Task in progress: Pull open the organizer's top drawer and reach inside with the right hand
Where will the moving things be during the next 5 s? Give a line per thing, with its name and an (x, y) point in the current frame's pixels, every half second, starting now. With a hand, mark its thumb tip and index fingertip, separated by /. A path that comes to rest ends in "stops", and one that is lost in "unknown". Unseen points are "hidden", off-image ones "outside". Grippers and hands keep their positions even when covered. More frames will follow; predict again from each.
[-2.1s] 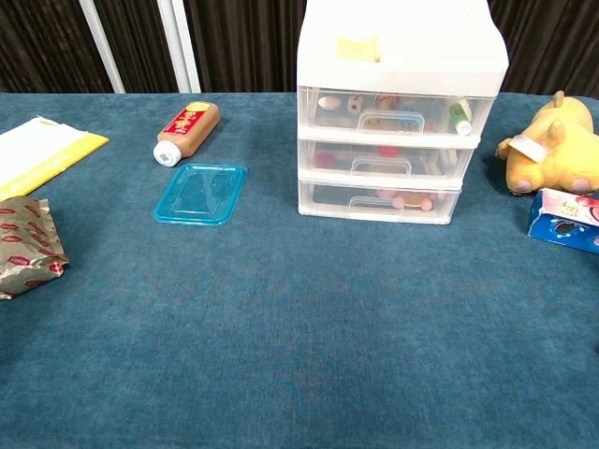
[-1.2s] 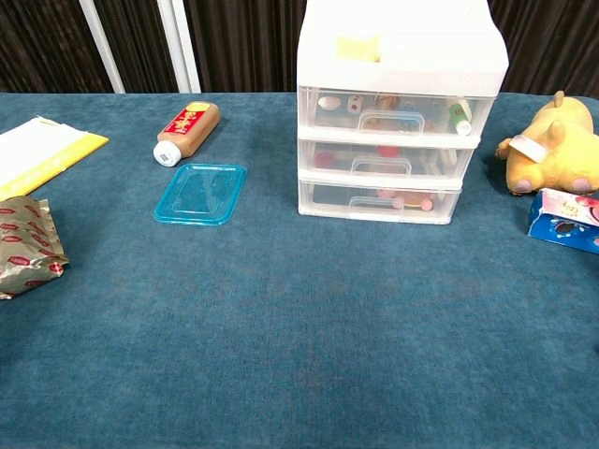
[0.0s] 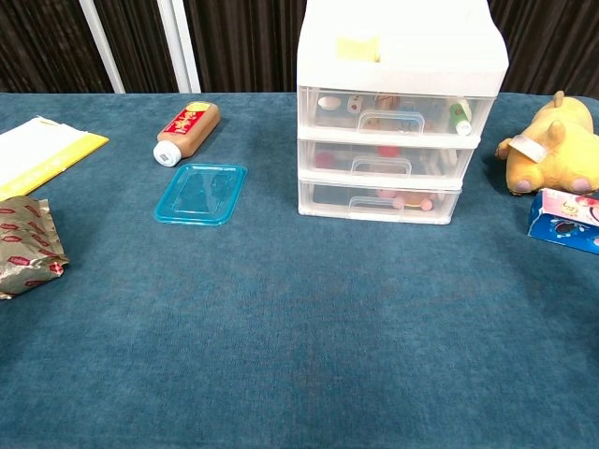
right robot hand: outside (516, 195)/(489, 136) (451, 190)/(425, 136) (411, 180)/(390, 130) (383, 171)/(367, 123) (373, 169)/(358, 124) (369, 166)/(351, 126) (375, 166)/(356, 128) (378, 165)/(362, 128) (376, 161)/(360, 123) (375, 158)/(356, 123)

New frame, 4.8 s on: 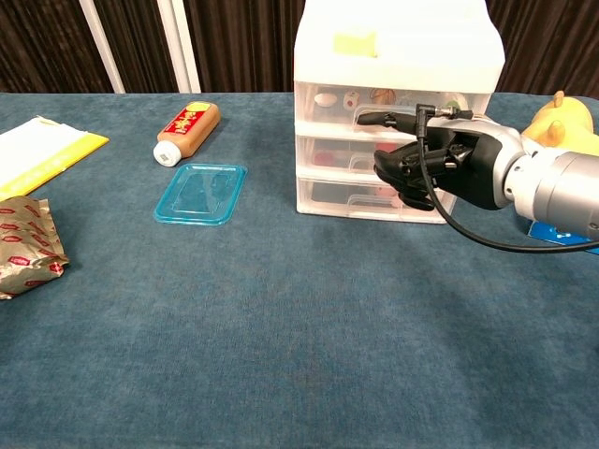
gold bell with red string: (383, 98) (383, 101) (381, 100) (383, 104) (382, 107) stops
right robot hand: (375, 156)/(357, 120) (375, 159)/(355, 126) (372, 160)/(354, 124) (373, 168)/(352, 130) (377, 177)/(352, 137) (382, 186)/(353, 145) (392, 189)/(360, 148) (416, 210)/(378, 162) (462, 166)/(416, 114) (461, 130)/(418, 86) (444, 139)/(403, 101)

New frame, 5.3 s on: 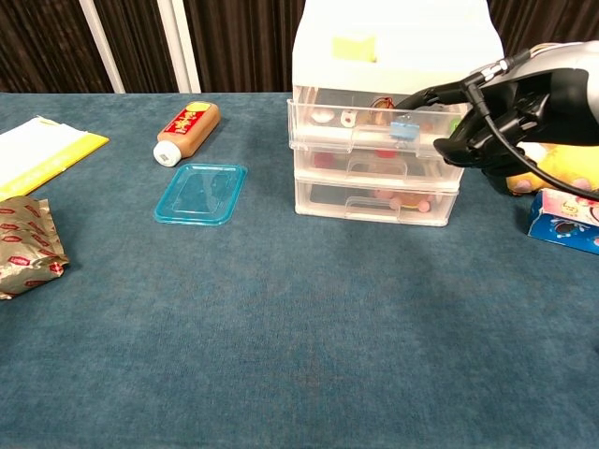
clear plastic top drawer: (389, 122) (388, 126) (390, 130) (392, 132) (393, 136) (396, 140) (399, 143) (401, 145) stops
gold bell with red string: (382, 110) (383, 117) (384, 123) (386, 126) (387, 131) (389, 137) (391, 141) (392, 145) stops
right robot hand: (434, 144)/(394, 109) (428, 148)/(384, 129) (434, 155)/(386, 141) (444, 157)/(394, 145) (454, 160)/(399, 151) (461, 166)/(403, 159) (467, 168)/(408, 164) (471, 171)/(410, 168) (475, 174)/(414, 171) (477, 166)/(416, 155) (484, 133)/(417, 97)

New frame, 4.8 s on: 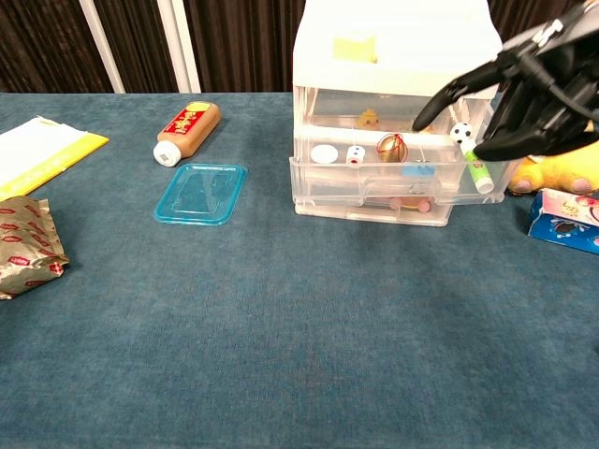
right robot hand: (475, 152)/(415, 128) (499, 104)/(420, 49) (482, 97)/(392, 37) (451, 112)/(363, 62) (432, 134)/(345, 96) (435, 136)/(348, 108) (427, 158)/(343, 134) (425, 161)/(352, 140) (425, 152)/(360, 134) (421, 152)/(368, 137) (420, 151)/(367, 136)

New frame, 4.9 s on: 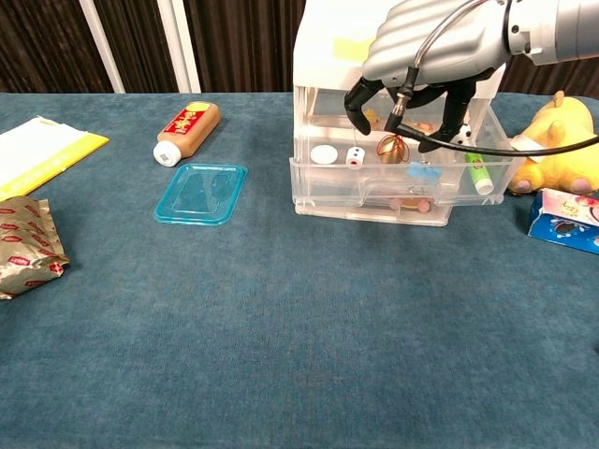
clear plastic top drawer: (402, 150) (402, 150) (402, 149) (403, 147) (405, 137) (404, 147) stops
gold bell with red string: (392, 151) (392, 151) (392, 150) (393, 148) (404, 137) (400, 150) (400, 153) (405, 155) stops
right robot hand: (419, 150)/(367, 134) (421, 157)/(368, 144) (420, 158)/(369, 148) (422, 155)/(376, 147) (429, 144)/(388, 143) (430, 150)/(381, 137) (432, 156)/(386, 144) (433, 160)/(391, 151) (429, 160)/(387, 150) (428, 162)/(391, 153) (428, 159)/(392, 153)

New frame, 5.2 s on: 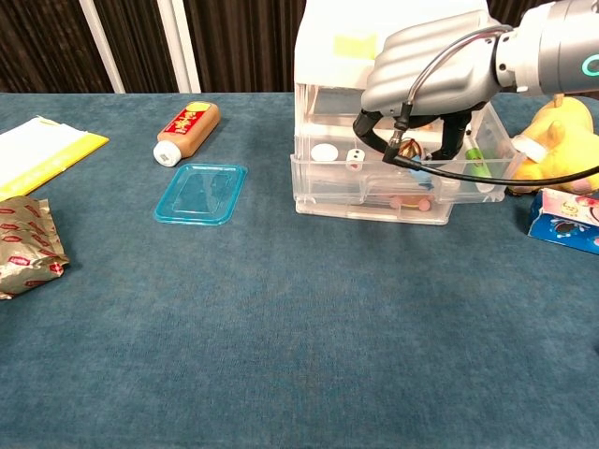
gold bell with red string: (409, 152) (411, 152) (412, 150) (419, 128) (438, 82) (534, 33) hidden (580, 187) (536, 240) (523, 261) (514, 267)
right robot hand: (428, 156)/(391, 152) (425, 160)/(393, 152) (424, 159)/(393, 149) (429, 140)/(400, 125) (450, 97)/(419, 74) (548, 49)/(512, 23) (597, 103)/(593, 87) (596, 198)/(559, 179) (549, 253)/(516, 234) (533, 273)/(503, 254) (522, 280)/(495, 262)

